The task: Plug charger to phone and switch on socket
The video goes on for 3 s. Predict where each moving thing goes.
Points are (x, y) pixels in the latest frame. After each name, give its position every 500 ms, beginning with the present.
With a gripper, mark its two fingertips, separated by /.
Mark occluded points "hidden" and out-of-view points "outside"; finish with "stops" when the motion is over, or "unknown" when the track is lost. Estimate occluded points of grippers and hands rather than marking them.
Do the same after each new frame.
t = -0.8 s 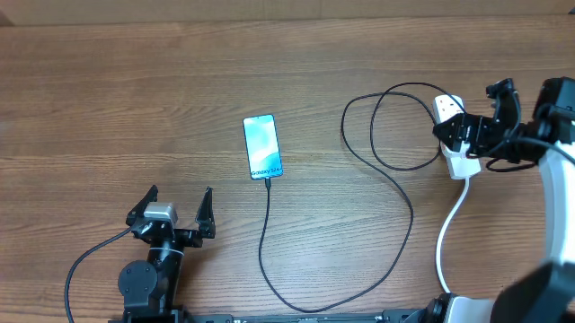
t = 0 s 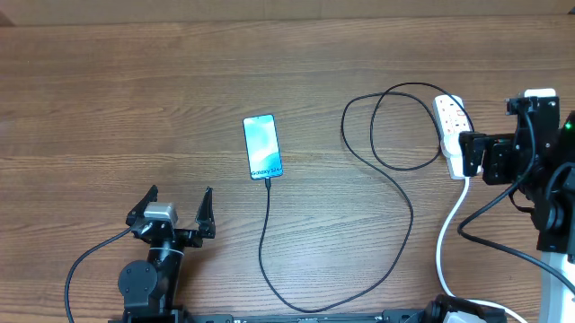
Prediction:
robot's right gripper: (462, 138)/(520, 133) (434, 141)/(488, 130) (392, 173)/(432, 159) (380, 199)/(417, 182) (379, 206)/(418, 189) (375, 203)/(416, 180) (378, 203)/(421, 177)

